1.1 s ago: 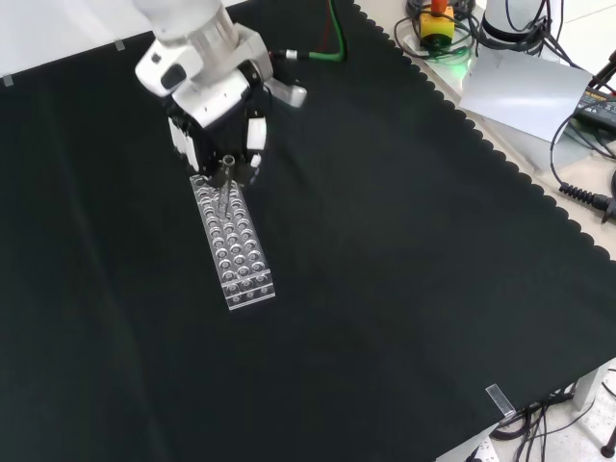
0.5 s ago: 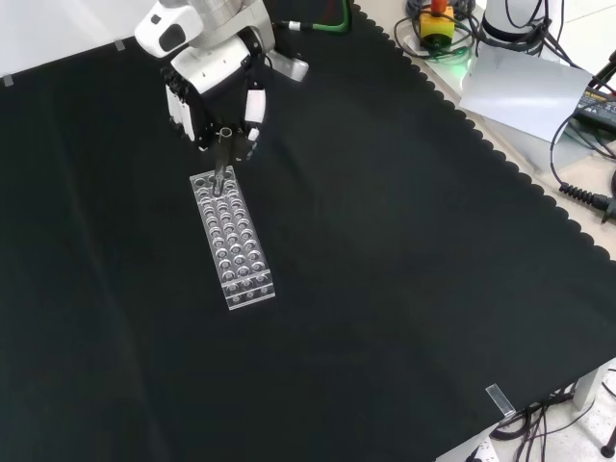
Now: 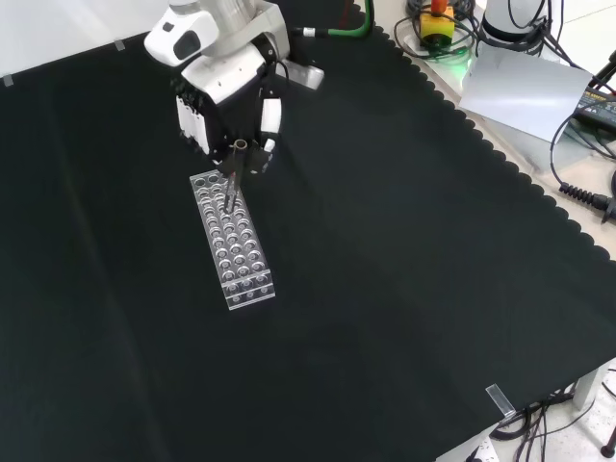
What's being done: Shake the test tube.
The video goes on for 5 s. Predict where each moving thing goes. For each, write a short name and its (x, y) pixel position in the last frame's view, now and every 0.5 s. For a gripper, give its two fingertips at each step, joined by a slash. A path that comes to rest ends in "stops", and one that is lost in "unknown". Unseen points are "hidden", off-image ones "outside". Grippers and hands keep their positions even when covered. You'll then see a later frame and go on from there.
clear test tube: (235, 177) (202, 123) (175, 56) (173, 49) (198, 101) (210, 126) (194, 99) (177, 71) (166, 56) (164, 60) (198, 132)
black and white gripper: (228, 167)/(245, 167) (194, 113)/(212, 113) (167, 47)/(184, 47) (165, 39)/(182, 39) (190, 89)/(207, 90) (201, 115)/(219, 116) (185, 87)/(203, 88) (169, 60)/(187, 60) (158, 45)/(176, 45) (155, 49)/(172, 49) (190, 119)/(207, 119)

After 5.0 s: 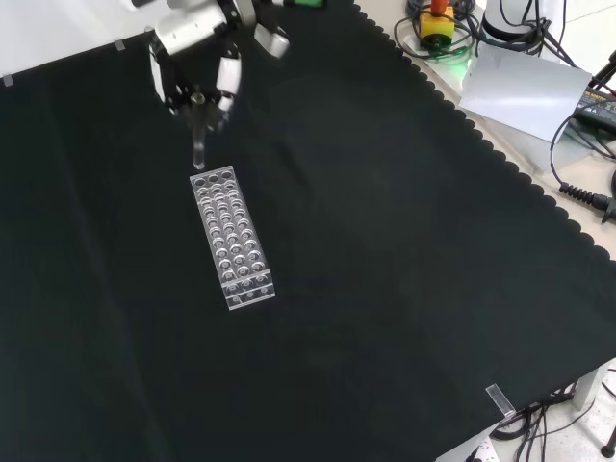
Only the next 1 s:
clear test tube: (198, 132) (221, 163) (202, 139)
black and white gripper: (190, 119)/(207, 119) (212, 149)/(230, 149) (193, 126)/(212, 126)

